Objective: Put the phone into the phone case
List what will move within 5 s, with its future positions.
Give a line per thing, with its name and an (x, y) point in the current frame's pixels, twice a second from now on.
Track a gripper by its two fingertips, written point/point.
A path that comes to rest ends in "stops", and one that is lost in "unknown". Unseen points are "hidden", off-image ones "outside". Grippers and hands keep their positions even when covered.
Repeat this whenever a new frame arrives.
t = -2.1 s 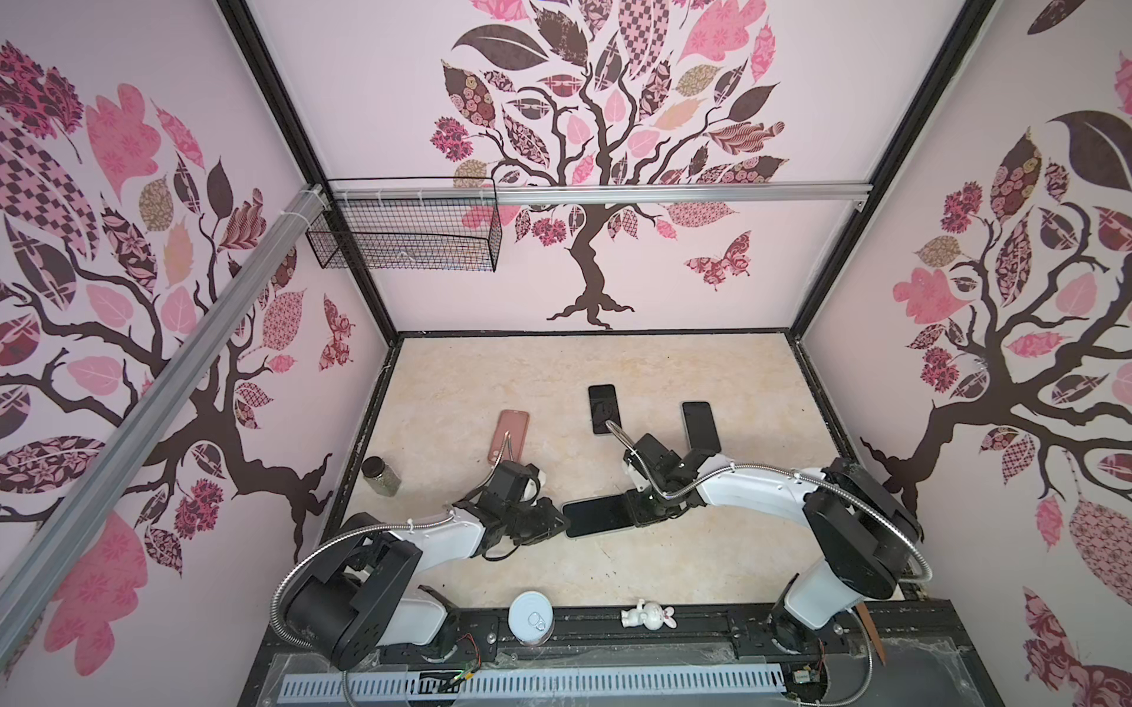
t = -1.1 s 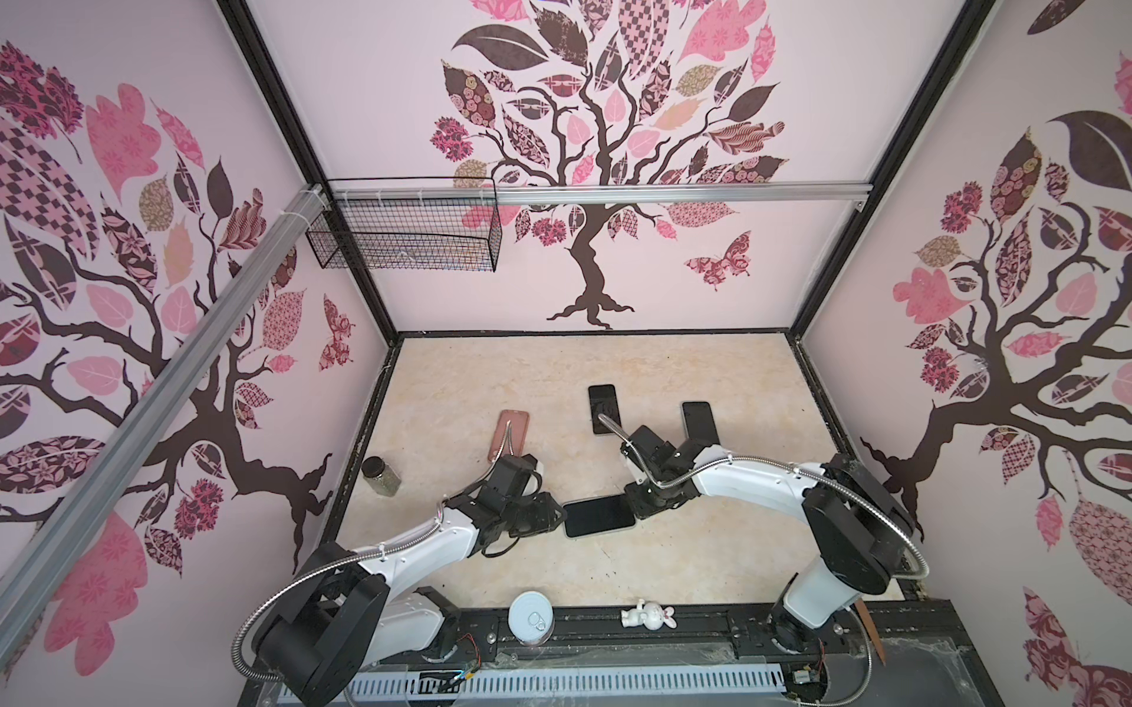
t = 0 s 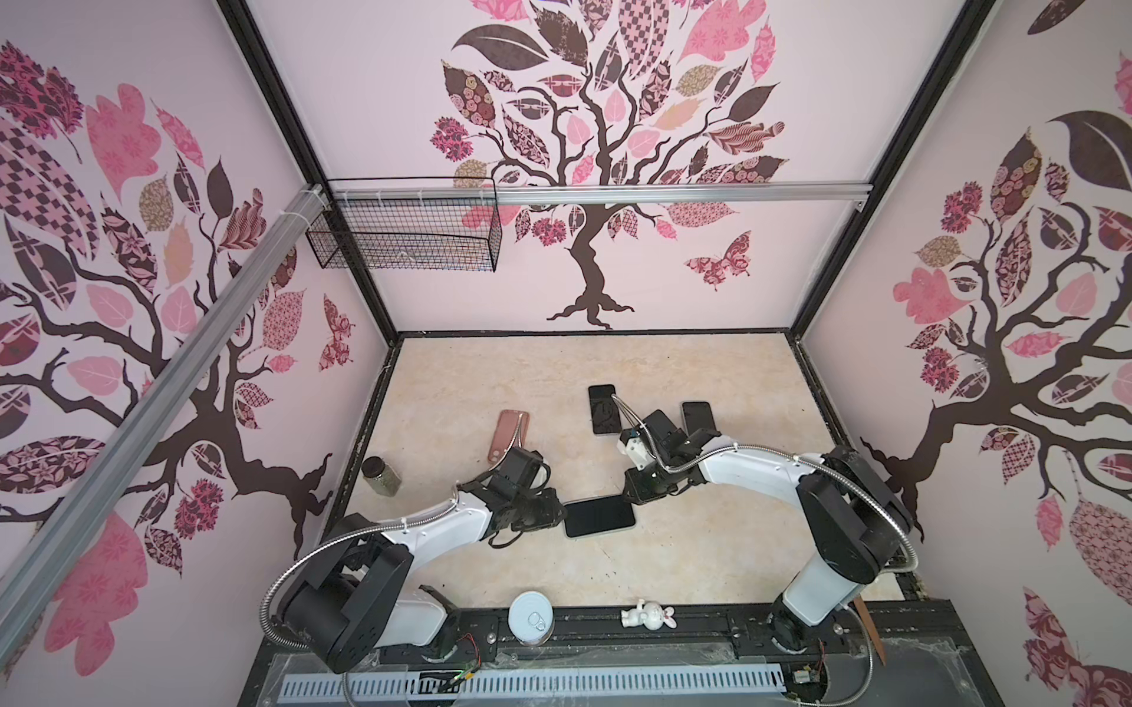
left gripper: (562, 518)/(561, 509) (562, 518)/(561, 509) (562, 518)/(561, 509) (562, 518)/(561, 509) (564, 516)/(562, 508) (563, 504)/(562, 494) (545, 503)/(543, 489) (522, 506)/(516, 487) (502, 509)/(493, 486) stops
right gripper: (630, 500)/(626, 491) (631, 502)/(628, 493) (631, 502)/(628, 493) (626, 499)/(623, 490) (621, 501)/(617, 492) (618, 508)/(606, 492) (616, 520)/(602, 498) (615, 532)/(600, 508) (613, 542)/(597, 516) (611, 540)/(595, 512) (612, 514)/(614, 490)

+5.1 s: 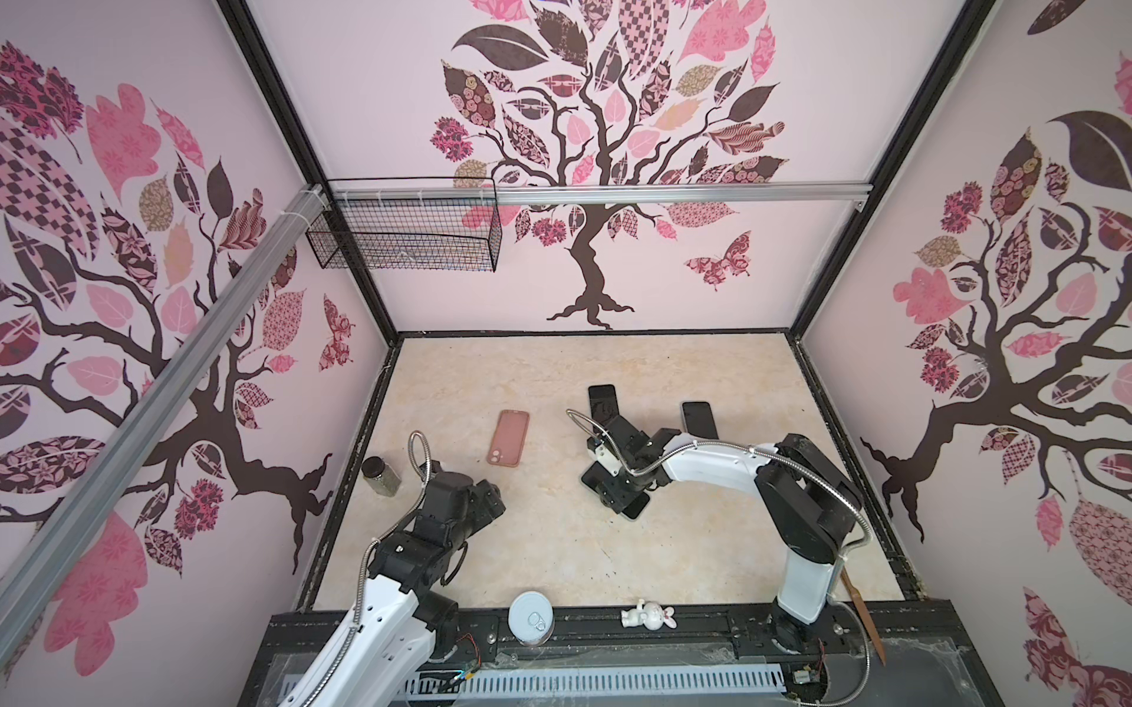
black phone in pale case: (615, 490) (645, 456) (655, 440) (659, 429) stops
pink phone case: (508, 437) (508, 437) (508, 437) (508, 437) (508, 437) (508, 437) (508, 437) (508, 437) (511, 438) (519, 444) (534, 457)
left gripper: (504, 513)/(495, 488) (507, 511)/(498, 488) (509, 511)/(500, 488) (510, 511)/(502, 488) (511, 511)/(502, 488) (510, 507)/(501, 485) (505, 488)/(495, 469) (501, 468)/(488, 452) (506, 466)/(494, 452) (512, 466)/(501, 453) (514, 471)/(508, 456)
right gripper: (612, 506)/(621, 483) (634, 469)/(658, 456) (642, 451)/(670, 443) (647, 439)/(676, 434) (648, 433)/(680, 430) (642, 436)/(678, 432) (644, 457)/(656, 445) (646, 479)/(633, 458) (649, 483)/(635, 462) stops

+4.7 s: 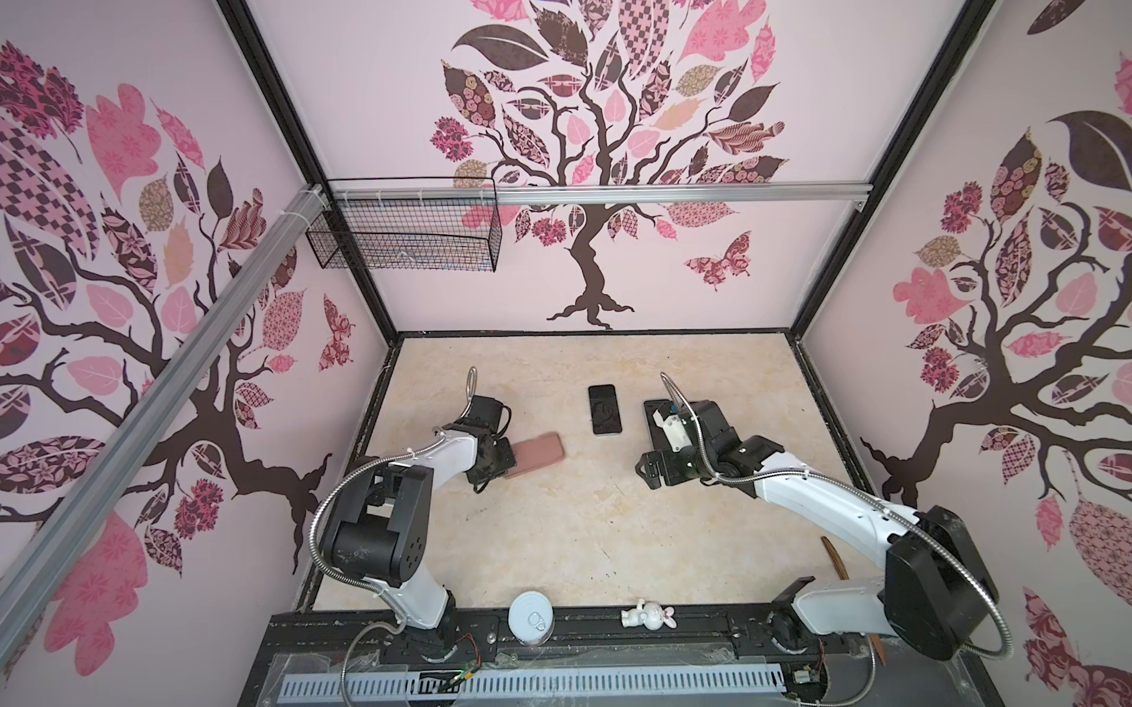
pink phone case: (531, 454) (536, 460) (575, 498) (584, 505) stops
left gripper: (513, 468)/(506, 454) (515, 472)/(509, 458) (552, 511)/(552, 493) (563, 520)/(563, 502) (568, 525)/(568, 508) (567, 522)/(567, 503) (547, 518)/(545, 488) (530, 524)/(526, 490) stops
right gripper: (651, 486)/(637, 465) (654, 486)/(642, 465) (658, 488)/(649, 465) (659, 487)/(650, 464) (660, 486)/(651, 463) (657, 482)/(648, 459) (636, 460)/(628, 437) (606, 432)/(621, 420) (594, 422)/(622, 417) stops

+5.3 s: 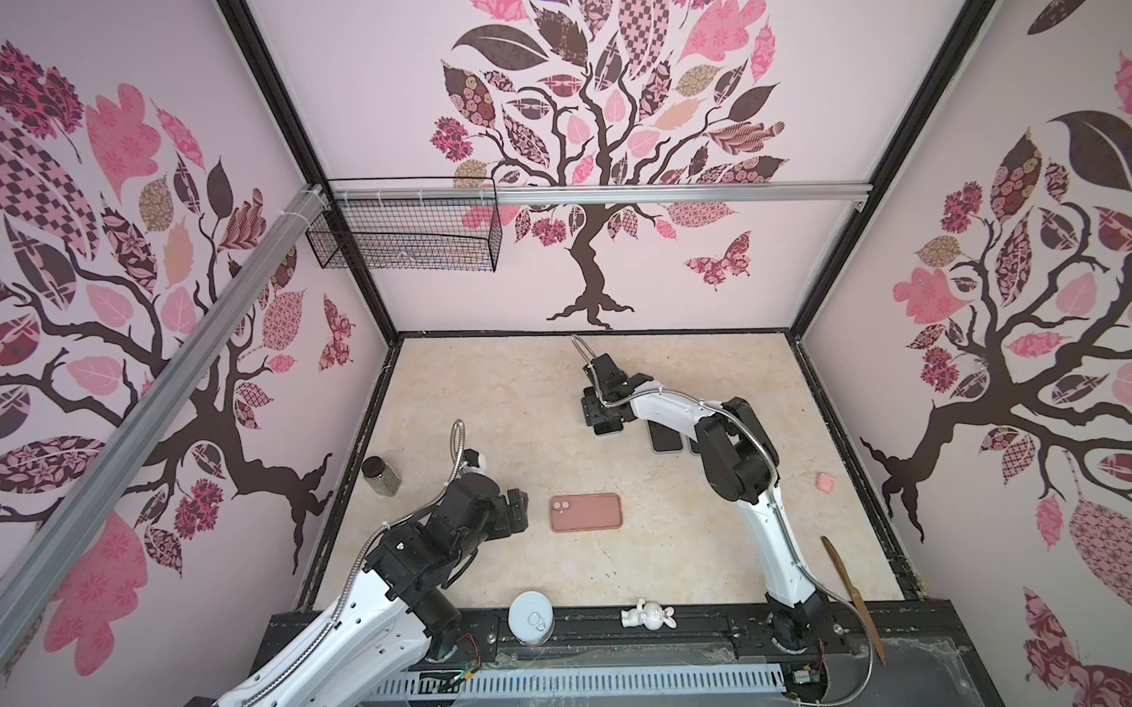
black phone: (603, 410) (608, 425) (613, 441) (617, 456) (613, 459) (605, 468) (604, 468) (600, 463) (587, 446) (576, 429) (573, 420)
left gripper: (525, 527)/(522, 493) (537, 510)/(533, 481) (549, 494)/(544, 470) (561, 477)/(555, 458) (577, 465)/(567, 445) (580, 460)/(575, 445) (581, 457)/(576, 448) (577, 452)/(573, 444) (562, 442)/(561, 433) (548, 432)/(549, 423) (545, 426)/(546, 417)
right gripper: (589, 421)/(621, 415) (596, 437)/(624, 430) (603, 452)/(628, 444) (610, 468)/(631, 458) (606, 474)/(629, 462) (600, 486)/(623, 474) (603, 489)/(621, 475) (631, 511)/(610, 483) (622, 486)/(609, 466) (610, 460)/(607, 449) (604, 446)/(606, 439)

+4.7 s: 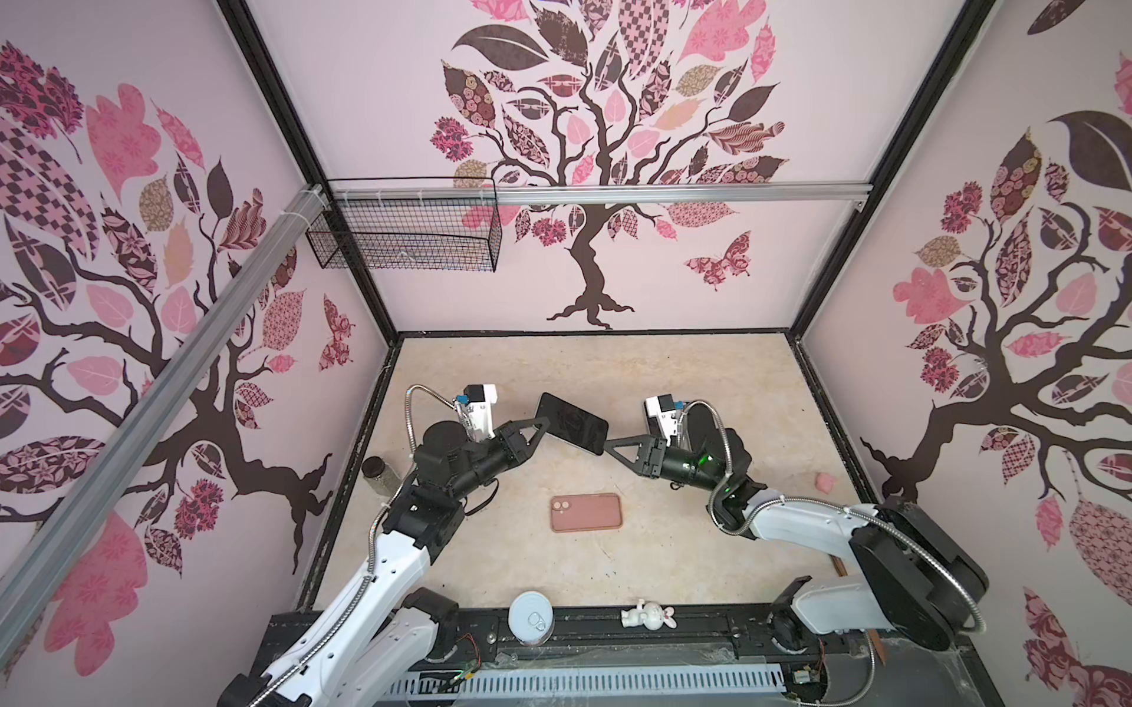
black phone: (571, 422) (575, 419) (578, 415) (580, 414) (582, 415) (595, 430) (605, 472) (599, 497) (593, 505) stops
left gripper: (543, 428)/(545, 419) (546, 425)/(548, 416) (548, 422)/(550, 414) (547, 422)/(548, 414) (547, 436)/(547, 427) (550, 468)/(550, 457) (552, 488)/(552, 479) (553, 506)/(552, 497) (555, 514)/(553, 506) stops
right gripper: (605, 449)/(607, 442) (604, 444)/(606, 437) (603, 440)/(605, 433) (605, 437)/(607, 430) (607, 435)/(608, 428) (620, 446)/(623, 438) (626, 481)/(628, 472) (622, 498)/(624, 490) stops

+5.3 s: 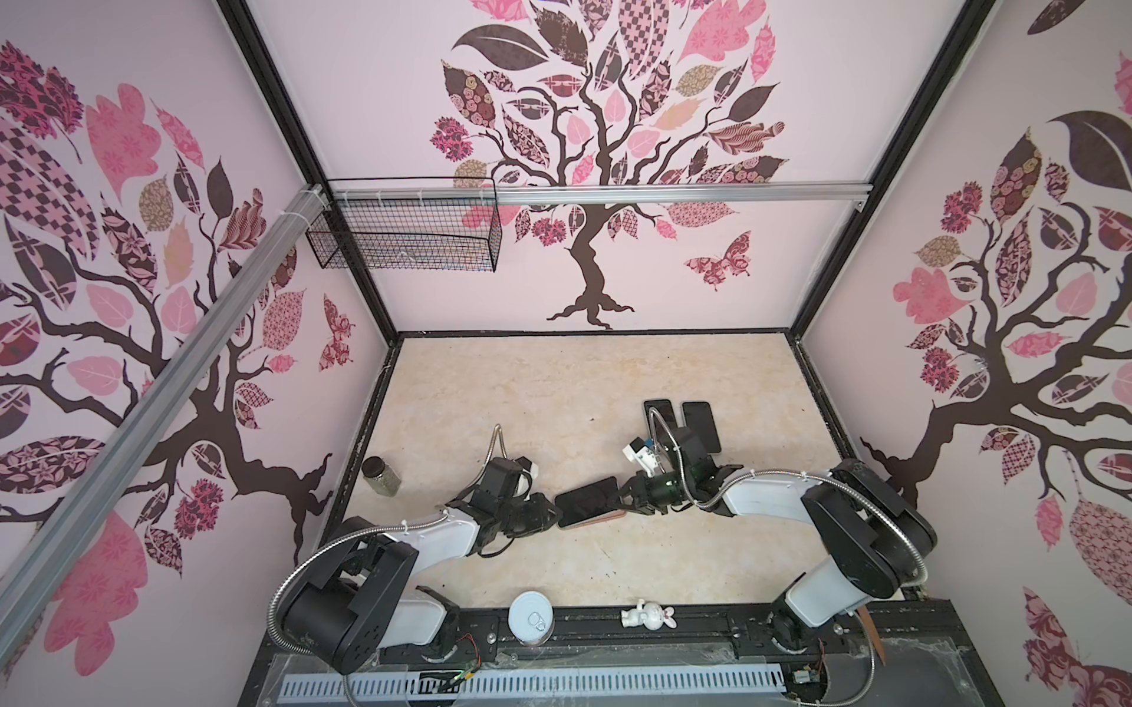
right gripper: (614, 500)/(615, 491) (623, 513)/(624, 502) stops

